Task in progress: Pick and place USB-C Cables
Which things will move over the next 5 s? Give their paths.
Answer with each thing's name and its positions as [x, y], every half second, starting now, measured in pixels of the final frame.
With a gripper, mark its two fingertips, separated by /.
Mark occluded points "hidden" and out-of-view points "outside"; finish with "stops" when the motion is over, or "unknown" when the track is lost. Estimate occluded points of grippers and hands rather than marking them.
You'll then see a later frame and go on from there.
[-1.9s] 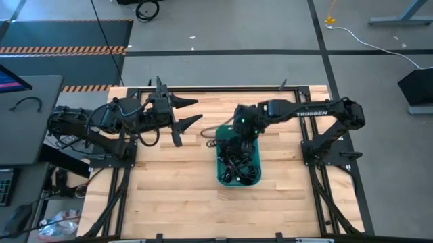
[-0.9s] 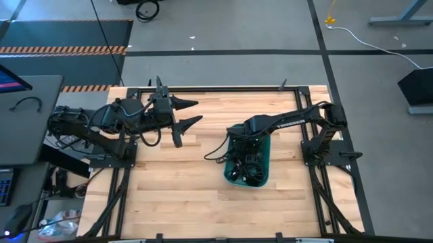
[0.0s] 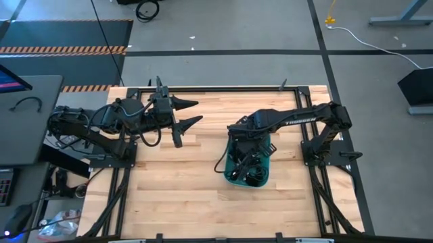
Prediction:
green plastic basket of cables: [247, 155] [247, 155] [247, 155] [247, 155] [247, 155] [247, 155] [245, 156] [234, 162] [224, 167] [227, 162] [225, 160]
robot's right gripper: [254, 141]/[253, 141] [243, 144]/[243, 144] [245, 146]/[245, 146] [243, 140]/[239, 135] [245, 132]/[243, 126] [248, 125]/[247, 119] [249, 132]/[249, 126] [240, 129]/[240, 129] [218, 136]/[218, 136] [220, 134]/[220, 134] [212, 126]/[212, 122]

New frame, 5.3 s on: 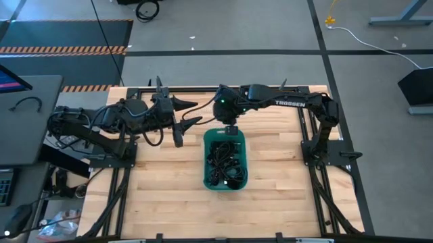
green plastic basket of cables: [225, 159] [225, 159] [225, 159] [225, 159] [221, 159] [219, 159] [219, 158] [220, 157] [222, 154] [225, 153] [230, 151]
robot's left gripper: [198, 103]/[202, 116] [194, 106]/[199, 117] [206, 118]/[208, 127] [212, 128]/[211, 137] [208, 128]/[208, 129] [208, 126]/[208, 126] [208, 127]/[208, 127] [209, 124]/[209, 124] [209, 124]/[209, 124] [209, 125]/[209, 125] [208, 128]/[209, 128]
robot's right gripper: [220, 122]/[219, 118] [250, 137]/[251, 133] [258, 147]/[260, 143] [262, 151]/[264, 147] [261, 152]/[263, 148] [265, 160]/[267, 157] [252, 191]/[254, 188] [242, 178]/[245, 174] [241, 163]/[245, 159] [240, 166]/[242, 164] [247, 155]/[247, 154]

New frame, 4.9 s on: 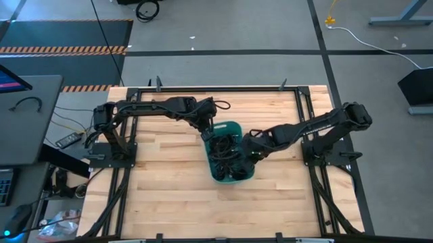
green plastic basket of cables: [229, 152] [235, 146] [233, 148] [230, 148] [230, 145] [236, 143] stops
robot's left gripper: [208, 128]/[209, 128] [207, 141]/[207, 142] [202, 163]/[202, 163] [199, 165]/[200, 165] [200, 153]/[200, 153] [204, 149]/[205, 150] [208, 147]/[209, 148] [206, 146]/[207, 148] [205, 140]/[207, 143] [206, 131]/[211, 135] [207, 137]/[212, 142]
robot's right gripper: [246, 158]/[246, 158] [251, 140]/[251, 140] [240, 127]/[240, 127] [235, 126]/[235, 126] [231, 127]/[231, 127] [228, 126]/[229, 122] [225, 121]/[226, 117] [230, 83]/[231, 78] [243, 68]/[245, 62] [246, 70]/[247, 65] [247, 70]/[249, 65]

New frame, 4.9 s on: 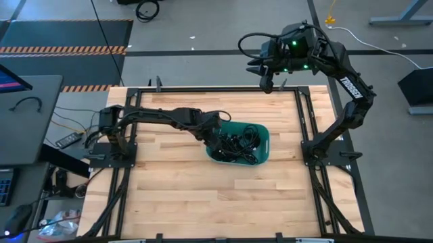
green plastic basket of cables: [238, 143] [236, 144] [229, 165] [234, 161] [234, 157] [228, 165] [225, 173] [227, 167] [227, 167] [228, 167] [230, 161]
robot's left gripper: [207, 137]/[212, 141] [208, 140]/[210, 141] [210, 143]/[210, 143] [220, 135]/[222, 136] [214, 134]/[215, 135] [206, 147]/[206, 147] stops
robot's right gripper: [246, 70]/[248, 65] [248, 70]/[250, 65] [249, 71]/[250, 66] [260, 87]/[261, 82] [264, 87]/[265, 84] [264, 89]/[265, 85] [264, 95]/[265, 92] [275, 148]/[277, 144] [259, 175]/[263, 169] [257, 173]/[261, 167] [259, 168]/[260, 168]

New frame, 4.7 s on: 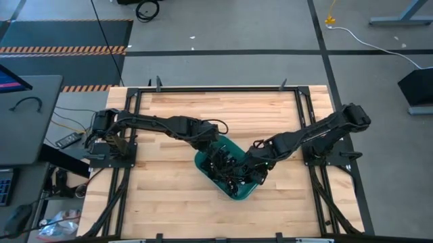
green plastic basket of cables: [228, 167] [231, 158] [229, 148] [225, 142] [225, 146] stops
robot's left gripper: [207, 146]/[207, 146] [206, 147]/[207, 147] [203, 149]/[203, 149] [198, 144]/[198, 144] [200, 145]/[200, 146] [200, 144]/[200, 144] [199, 140]/[202, 142] [200, 140]/[202, 141] [199, 128]/[201, 130] [190, 116]/[192, 118] [160, 117]/[162, 119]
robot's right gripper: [258, 175]/[261, 169] [260, 159]/[260, 158] [253, 133]/[253, 133] [246, 129]/[246, 129] [245, 131]/[245, 131] [244, 132]/[244, 132] [242, 134]/[243, 130] [242, 133]/[244, 125] [236, 127]/[239, 118] [232, 121]/[235, 112] [250, 127]/[253, 122]

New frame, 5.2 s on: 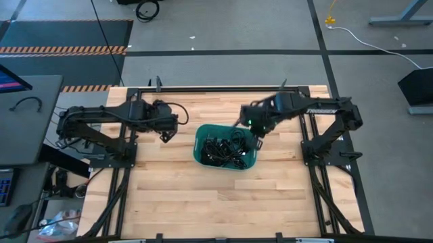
green plastic basket of cables: [225, 147] [225, 147] [225, 147] [224, 147] [221, 146] [219, 145] stops
robot's left gripper: [159, 119]/[161, 120] [159, 135]/[159, 135] [164, 139]/[164, 139] [168, 132]/[168, 132] [169, 133]/[169, 133] [169, 133]/[169, 133] [169, 133]/[169, 134] [169, 134]/[169, 134] [170, 134]/[170, 134] [178, 136]/[178, 136] [189, 137]/[189, 137]
robot's right gripper: [254, 132]/[254, 132] [263, 151]/[263, 151] [259, 173]/[259, 173] [258, 163]/[258, 163] [255, 151]/[255, 151] [253, 142]/[253, 142] [251, 136]/[251, 136] [246, 133]/[246, 133] [251, 129]/[251, 129] [258, 103]/[258, 103] [262, 103]/[262, 103]

